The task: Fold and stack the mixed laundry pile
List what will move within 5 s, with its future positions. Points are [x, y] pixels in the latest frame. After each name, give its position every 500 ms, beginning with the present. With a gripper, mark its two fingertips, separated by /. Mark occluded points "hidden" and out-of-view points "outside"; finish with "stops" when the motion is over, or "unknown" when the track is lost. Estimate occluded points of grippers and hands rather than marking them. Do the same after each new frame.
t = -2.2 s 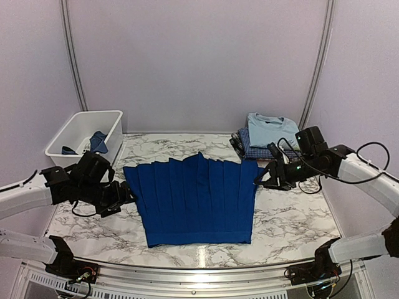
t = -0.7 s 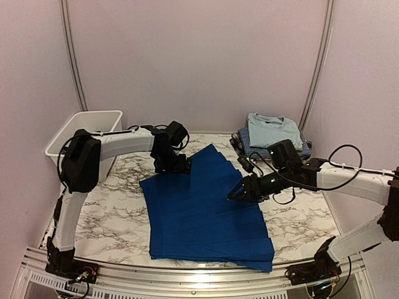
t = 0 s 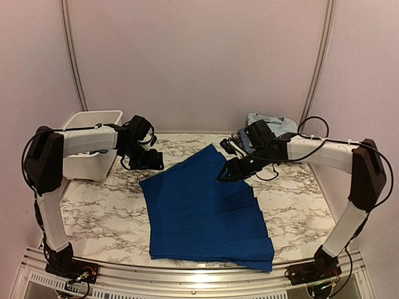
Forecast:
blue pleated skirt: [204, 215] [204, 215] [204, 215] [205, 216] [206, 221] [207, 226] [207, 227] [207, 227] [207, 225] [206, 206] [200, 192]
robot's left gripper: [147, 169]/[164, 169] [165, 171]/[178, 174] [152, 176]/[161, 178] [165, 173]/[169, 175] [171, 170]/[174, 172] [165, 168]/[172, 172] [162, 175]/[170, 179] [159, 179]/[167, 185] [159, 186]/[161, 188] [166, 154]/[166, 154] [157, 160]/[157, 160]
robot's right gripper: [218, 179]/[226, 178] [218, 195]/[226, 195] [221, 195]/[227, 196] [216, 172]/[222, 172] [217, 210]/[222, 209] [218, 155]/[225, 152] [228, 170]/[235, 164] [231, 180]/[235, 174] [233, 175]/[233, 175] [236, 140]/[236, 140] [227, 147]/[227, 147]

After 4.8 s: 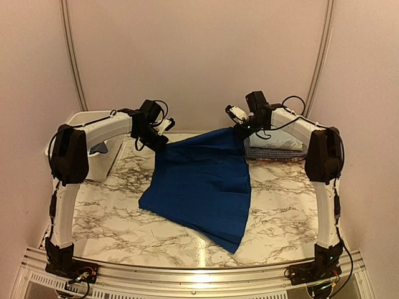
blue pleated skirt: [202, 185] [198, 201] [202, 197] [206, 190] [209, 195] stops
robot's left gripper: [162, 149]/[162, 149] [153, 177]/[153, 177] [160, 192]/[160, 192] [160, 170]/[160, 170] [157, 195]/[157, 195] [148, 186]/[163, 203] [148, 193]/[159, 204] [151, 206]/[154, 210] [150, 199]/[156, 208] [153, 205]/[155, 209] [158, 202]/[158, 202]
robot's right gripper: [234, 135]/[234, 135] [222, 181]/[222, 181] [234, 189]/[234, 189] [237, 161]/[237, 161] [245, 198]/[245, 198] [239, 188]/[249, 181] [228, 207]/[236, 198] [236, 216]/[237, 214] [233, 205]/[240, 197] [233, 220]/[238, 212] [244, 201]/[244, 201]

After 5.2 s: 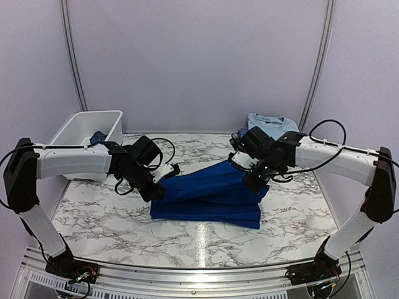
blue pleated skirt: [211, 194] [211, 196] [210, 196] [207, 196] [206, 196] [206, 196] [204, 197] [202, 197] stops
robot's left gripper: [162, 198]/[162, 198] [154, 203]/[162, 214] [170, 168]/[187, 178] [146, 189]/[164, 198] [148, 196]/[161, 195] [157, 201]/[159, 200] [150, 192]/[150, 192] [150, 199]/[156, 197] [143, 203]/[143, 203] [128, 205]/[147, 194] [143, 210]/[155, 197]
robot's right gripper: [251, 183]/[251, 183] [244, 210]/[252, 199] [233, 200]/[242, 196] [227, 216]/[235, 213] [244, 191]/[255, 190] [250, 203]/[261, 203] [250, 196]/[261, 196] [248, 199]/[258, 199] [244, 190]/[252, 190] [213, 181]/[217, 181] [182, 205]/[185, 204]

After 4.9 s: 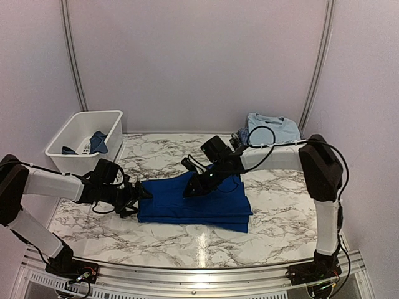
blue pleated skirt: [199, 198] [200, 198] [201, 197] [201, 198] [200, 198] [200, 198] [201, 198] [200, 197] [188, 195] [186, 195] [187, 199]
robot's left gripper: [138, 211]/[152, 198] [156, 207]/[164, 199] [154, 198]/[163, 189] [134, 221]/[146, 204] [144, 227]/[154, 208] [146, 218]/[152, 197] [152, 203]/[157, 187] [152, 191]/[152, 191] [141, 178]/[141, 178] [144, 172]/[145, 172] [176, 176]/[177, 176]
robot's right gripper: [184, 196]/[187, 195] [181, 208]/[183, 207] [180, 208]/[183, 208] [184, 210]/[186, 209] [185, 210]/[186, 209] [185, 210]/[186, 210] [185, 210]/[186, 210] [184, 209]/[189, 207] [235, 186]/[244, 187] [220, 194]/[226, 197] [209, 202]/[209, 202]

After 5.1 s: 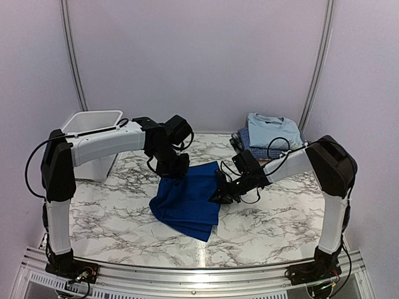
blue pleated skirt: [188, 200] [188, 200] [188, 200] [188, 200] [192, 198] [200, 195] [204, 206] [201, 206] [198, 200] [190, 196] [193, 196]
robot's left gripper: [183, 178]/[183, 178] [201, 189]/[204, 189] [187, 175]/[210, 171] [164, 165]/[186, 159] [160, 159]/[182, 158] [175, 179]/[187, 180] [174, 219]/[185, 217] [175, 190]/[187, 186] [179, 198]/[187, 194] [189, 185]/[203, 195] [211, 204]/[217, 220]
robot's right gripper: [209, 202]/[209, 202] [207, 202]/[207, 202] [222, 190]/[228, 193] [205, 176]/[214, 181] [207, 193]/[207, 193] [212, 181]/[212, 181] [202, 182]/[206, 177] [208, 165]/[216, 163] [212, 194]/[217, 196] [228, 174]/[236, 179] [235, 206]/[245, 215]

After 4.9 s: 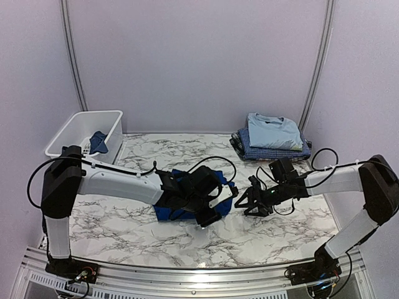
blue pleated skirt: [193, 196] [193, 196] [193, 197] [191, 197] [191, 183] [207, 160] [218, 149] [223, 142] [228, 134] [234, 117] [252, 117]
robot's left gripper: [211, 202]/[219, 218] [211, 213]/[213, 216] [214, 208]/[215, 210] [203, 200]/[211, 210] [145, 191]/[166, 191] [158, 195]/[177, 189] [192, 175]/[203, 162] [207, 165]/[214, 152] [205, 167]/[211, 153] stops
robot's right gripper: [235, 205]/[245, 212] [230, 203]/[239, 215] [214, 197]/[221, 212] [210, 200]/[210, 201] [212, 181]/[212, 181] [227, 155]/[228, 155] [234, 143]/[234, 143] [237, 135]/[237, 134] [242, 126]/[242, 126] [248, 108]/[248, 108] [268, 101]/[269, 101]

